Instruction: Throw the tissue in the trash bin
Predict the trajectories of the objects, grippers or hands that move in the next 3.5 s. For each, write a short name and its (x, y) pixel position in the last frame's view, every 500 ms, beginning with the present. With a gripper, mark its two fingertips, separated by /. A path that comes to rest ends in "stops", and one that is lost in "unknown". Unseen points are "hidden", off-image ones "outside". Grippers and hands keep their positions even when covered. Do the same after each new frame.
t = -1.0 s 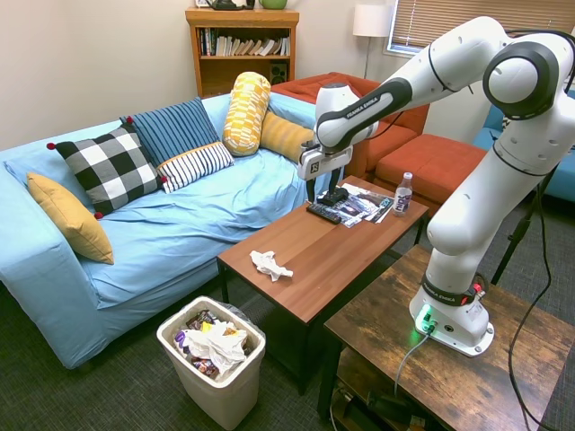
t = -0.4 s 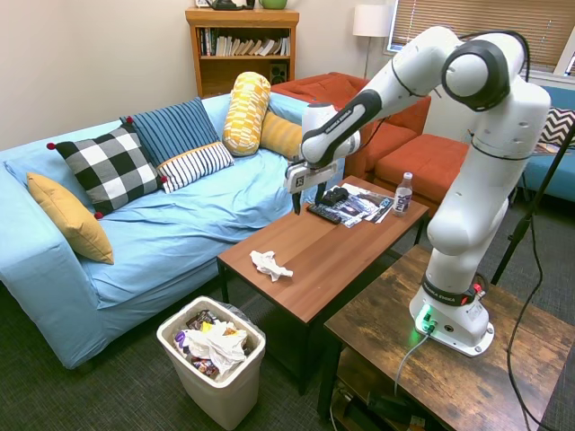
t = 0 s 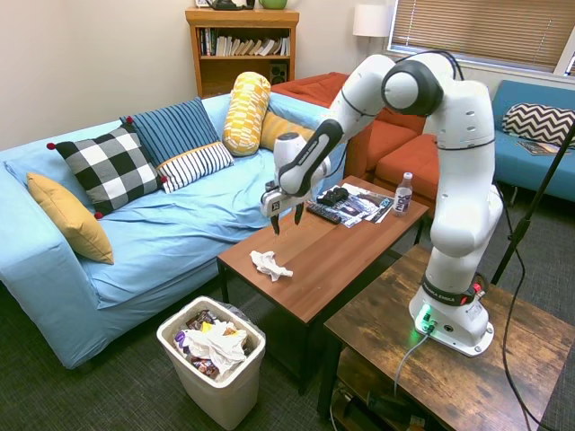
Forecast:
crumpled white tissue: (269, 266) (269, 266) (268, 266) (264, 268) (265, 268) (265, 261) (252, 268) (228, 302)
robot gripper: (277, 234)/(296, 224) (261, 257)/(280, 245) (259, 268)/(277, 256) (255, 269)/(271, 260) (259, 266)/(268, 261) (258, 258)/(262, 256) (242, 266)/(247, 263) (216, 299)/(226, 295)

